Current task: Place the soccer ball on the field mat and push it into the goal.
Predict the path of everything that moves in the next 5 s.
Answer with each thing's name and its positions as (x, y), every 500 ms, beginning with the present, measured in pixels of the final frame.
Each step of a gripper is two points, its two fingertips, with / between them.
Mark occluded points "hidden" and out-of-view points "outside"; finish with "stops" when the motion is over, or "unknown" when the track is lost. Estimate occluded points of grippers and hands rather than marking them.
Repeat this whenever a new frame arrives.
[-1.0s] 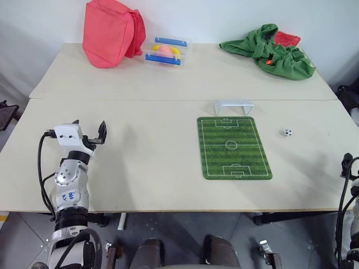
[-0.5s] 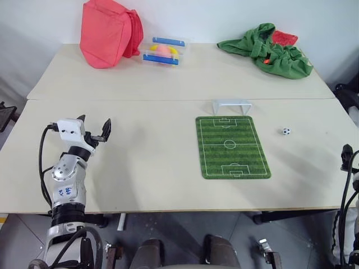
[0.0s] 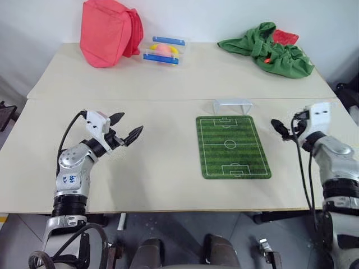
small black-and-white soccer ball: (286, 132) (286, 131) (281, 128) (253, 136) (232, 164) (236, 167) (236, 164) (238, 165) (237, 153) (233, 134) (226, 112)
left gripper: (125, 113)/(143, 126) (123, 117)/(142, 129) (125, 119)/(143, 132) (139, 137)/(150, 157) (155, 159)/(158, 185) (163, 159)/(165, 186) (165, 159)/(166, 187) (167, 160)/(168, 188) (167, 159)/(168, 186) (165, 156)/(167, 183) (154, 146)/(161, 169)
right gripper: (271, 120)/(296, 115) (273, 126)/(289, 122) (272, 127)/(280, 124) (247, 139)/(251, 133) (228, 170)/(226, 162) (232, 172)/(230, 164) (232, 175)/(229, 160) (230, 166)/(228, 154) (234, 148)/(233, 143) (239, 118)/(240, 115) (260, 135)/(261, 131)

